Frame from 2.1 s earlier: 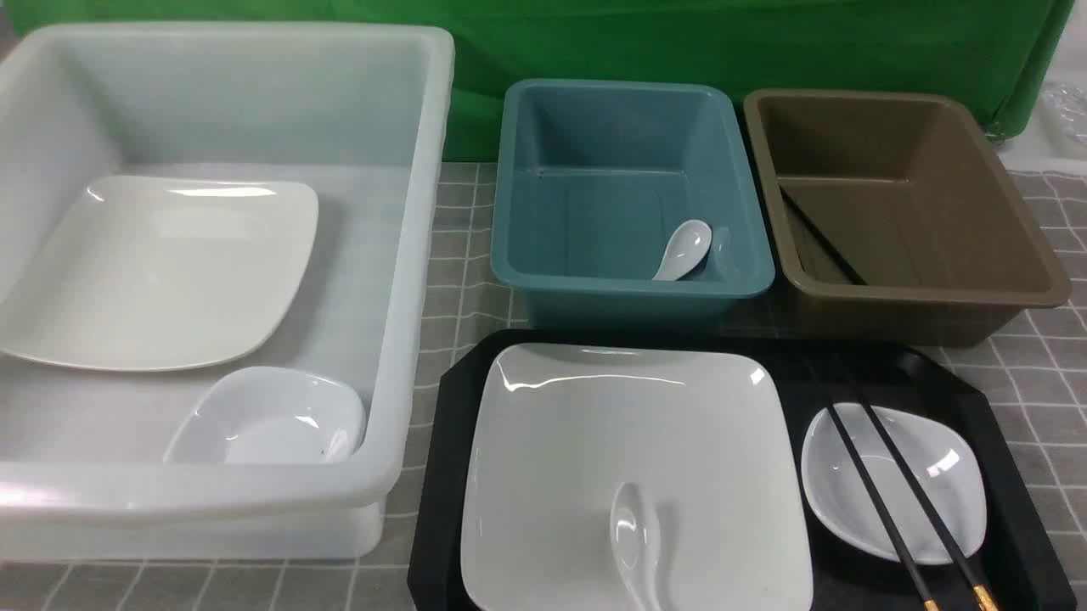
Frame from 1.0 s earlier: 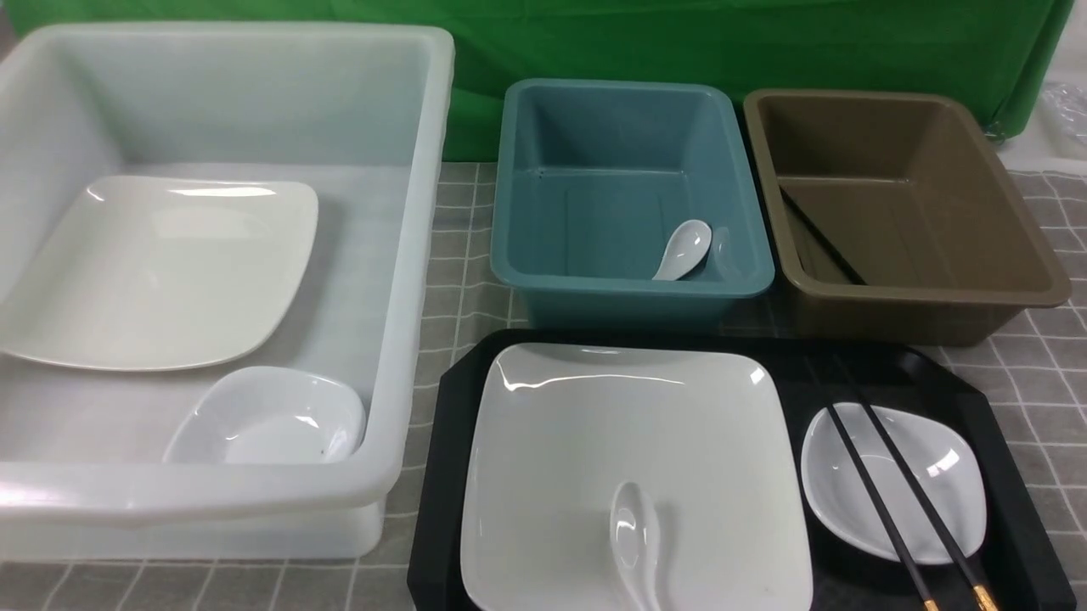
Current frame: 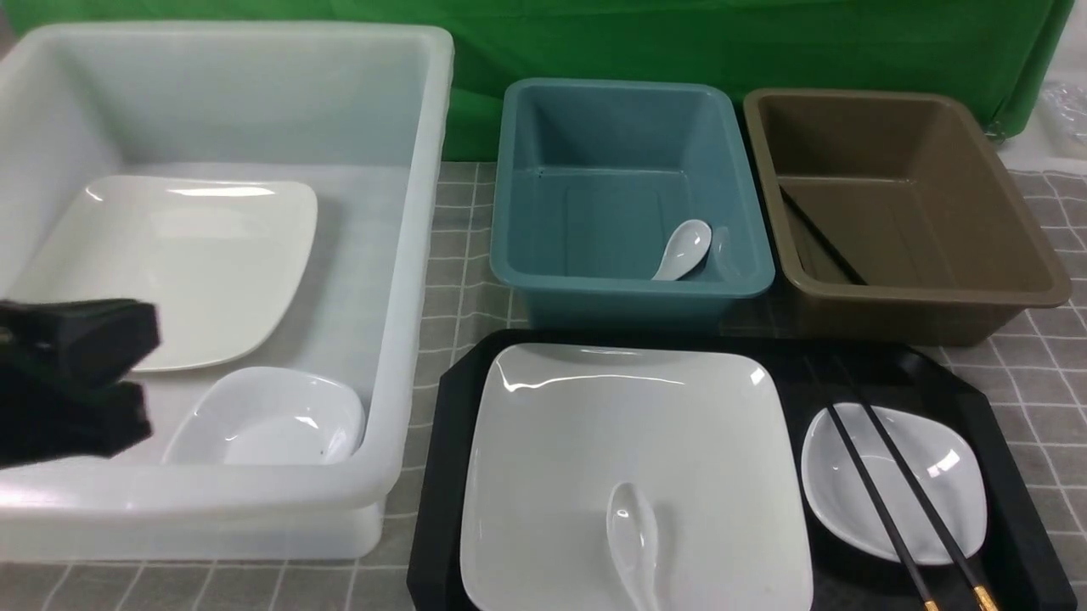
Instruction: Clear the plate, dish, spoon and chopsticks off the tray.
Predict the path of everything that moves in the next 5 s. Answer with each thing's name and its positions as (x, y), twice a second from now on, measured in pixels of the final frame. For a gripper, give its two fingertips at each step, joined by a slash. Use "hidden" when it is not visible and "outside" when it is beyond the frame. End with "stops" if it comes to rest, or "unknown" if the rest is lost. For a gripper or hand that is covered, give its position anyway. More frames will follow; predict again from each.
black chopsticks with gold ends: (902, 491) (902, 491) (902, 491) (902, 491) (906, 495) (913, 492) (916, 341) (881, 146) (829, 196) (824, 241) (824, 241)
robot's left gripper: (142, 323)/(144, 324) (342, 300)/(343, 300) (366, 301)/(367, 301) (355, 330)/(357, 331) (353, 316)/(354, 317) (353, 317)/(354, 318) (344, 268)/(345, 269) (308, 191)/(309, 192) (265, 184)/(266, 185) (259, 248)/(261, 250) (261, 258)/(262, 259)
robot's right gripper: outside outside (1072, 491)/outside (919, 514)/(986, 496) (869, 516)/(938, 501) (895, 524)/(913, 518) (884, 411)/(897, 403) (854, 105)/(867, 107) (813, 178)/(860, 183) (908, 181)/(940, 170) (898, 525)/(937, 467)

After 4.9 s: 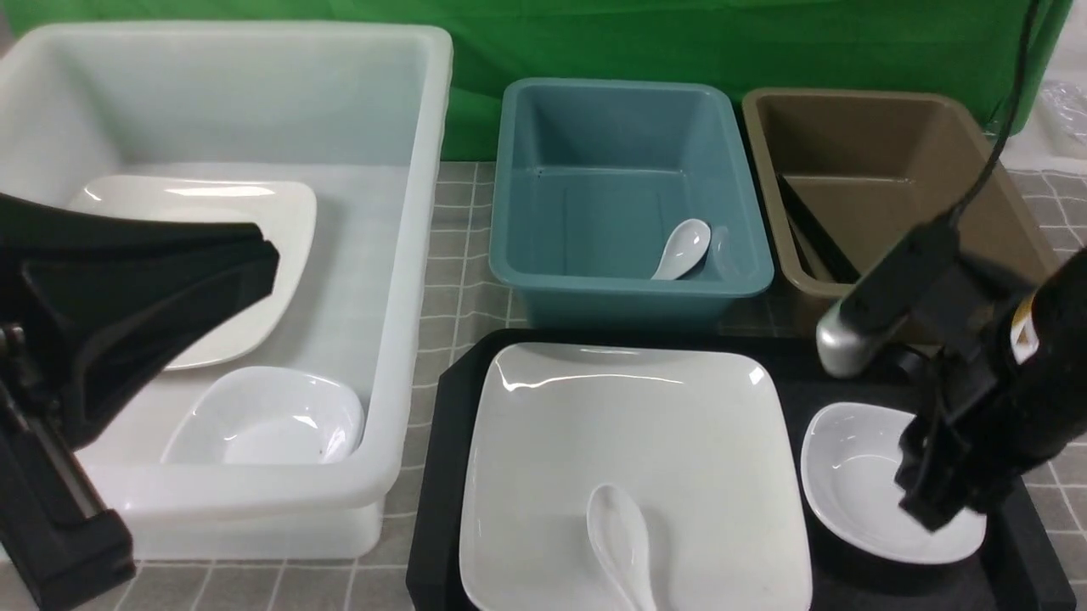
small white dish: (893, 484) (893, 484) (897, 474) (606, 416) (315, 358) (207, 409) (233, 415) (251, 423) (262, 429) stops
robot's left gripper: (261, 258)/(262, 259) (262, 263)/(263, 264) (266, 274)/(267, 276) (201, 273)/(202, 274) outside outside outside outside outside outside outside
robot's right gripper: (915, 478)/(949, 436) (871, 567)/(902, 501) (869, 525)/(875, 509) (827, 333)/(832, 324) (237, 301)/(242, 291) (168, 458)/(173, 450) (195, 462)/(204, 450) (193, 467)/(226, 420) (171, 445)/(228, 372) (242, 199)/(256, 187) (655, 183)/(662, 175)

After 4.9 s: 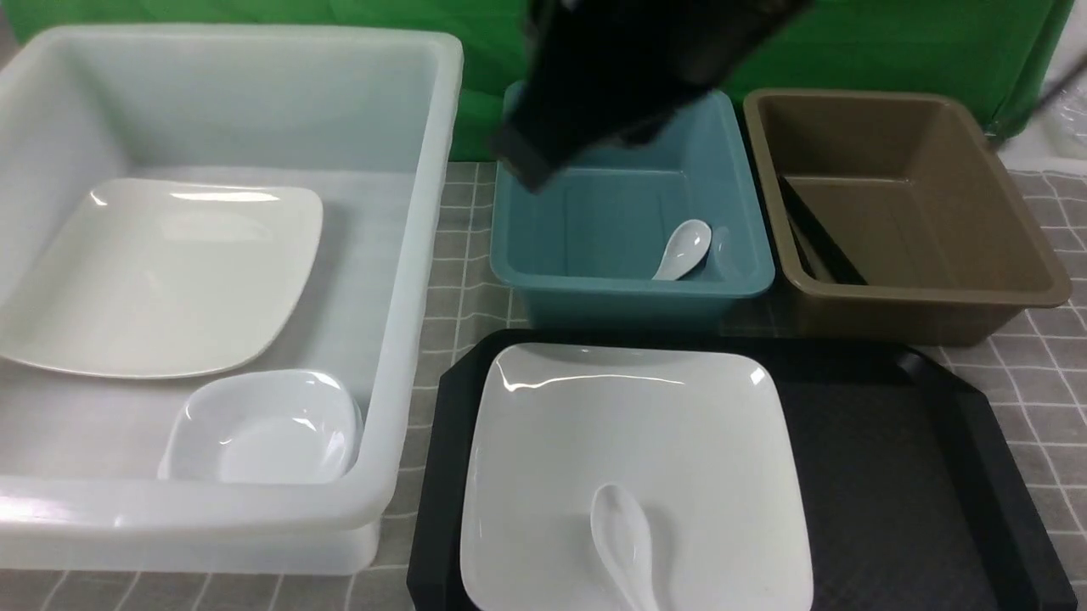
white ceramic spoon: (627, 557) (627, 557) (627, 557) (627, 557) (627, 557) (627, 557) (624, 555) (629, 412) (608, 132) (596, 158) (601, 202)
robot's left gripper: outside (348, 403)/(349, 404) (590, 530)/(591, 531) (563, 547)/(602, 563) (581, 560)/(649, 578) (607, 516)/(668, 536) (633, 518)/(649, 526) (662, 391)/(678, 400) (612, 25)/(626, 33) (617, 52)/(630, 63) (604, 59)/(628, 80)
robot's right gripper: (545, 128)/(552, 121) (1014, 445)/(1024, 435) outside outside outside outside outside outside outside outside outside

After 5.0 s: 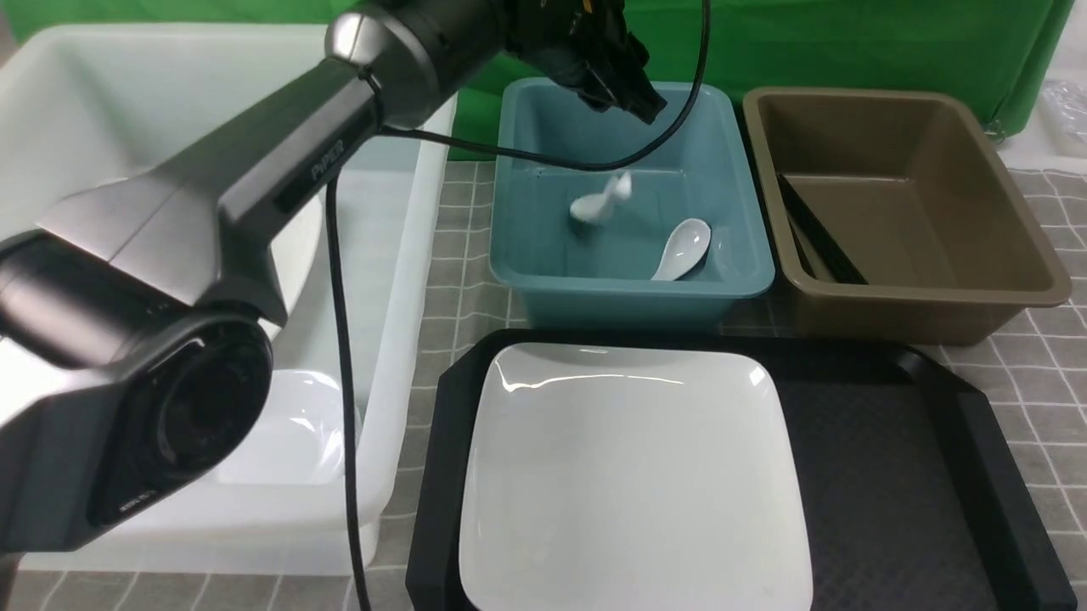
white ceramic spoon: (601, 202) hidden (635, 239) stops
large white square plate: (635, 485) (635, 485) (635, 485) (635, 485) (634, 477) (637, 468) (681, 412) (496, 236) (229, 215) (147, 267) (154, 271)
robot's left gripper: (604, 59)/(628, 80) (548, 158)/(548, 159) (528, 594)/outside (528, 583)/outside (525, 570)/outside (539, 588)/outside (565, 498)/(564, 502) (427, 287)/(428, 293) (168, 245)/(170, 248) (186, 317)/(188, 319) (210, 331)/(218, 340)
robot's right gripper: outside outside outside outside outside outside outside outside (1026, 291)/(1029, 288) (1028, 322)/(1032, 318) (1025, 355)/(1029, 351)

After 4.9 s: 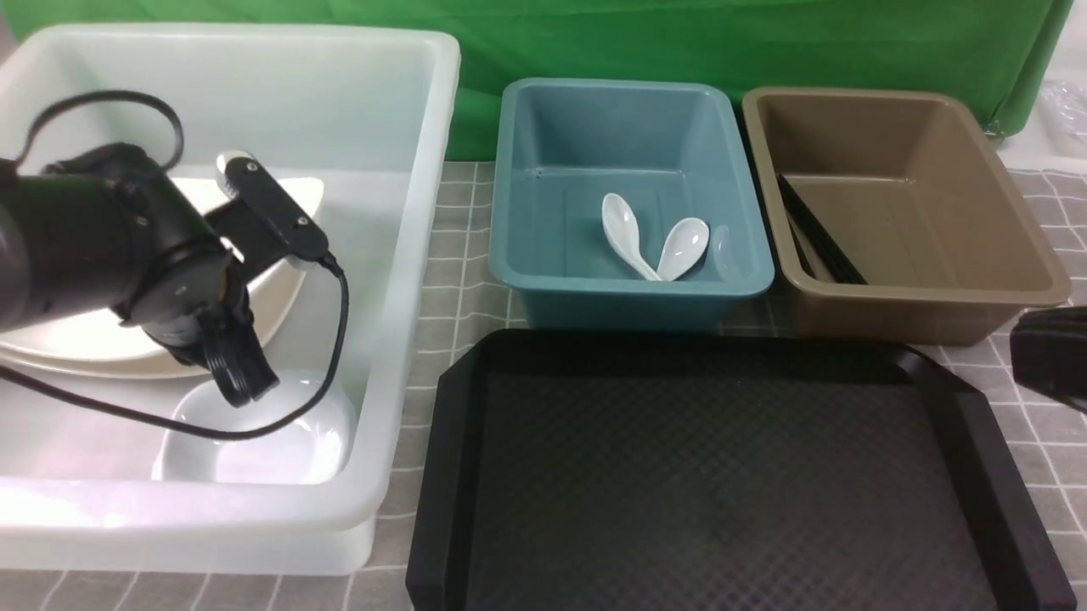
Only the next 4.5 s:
robot's left gripper: (205, 327)/(210, 331) (220, 324)/(250, 357) (265, 144)/(303, 167) (81, 234)/(83, 235) (151, 372)/(152, 372) (188, 441)/(189, 442) (189, 444)/(190, 445) (189, 444)/(190, 445) (174, 430)/(176, 431) outside
robot's right gripper: (1030, 346)/(1034, 342) (1004, 416)/(1007, 411) (1005, 428)/(1010, 422) (1005, 429)/(1010, 421) (995, 442)/(1006, 426) outside outside outside stops

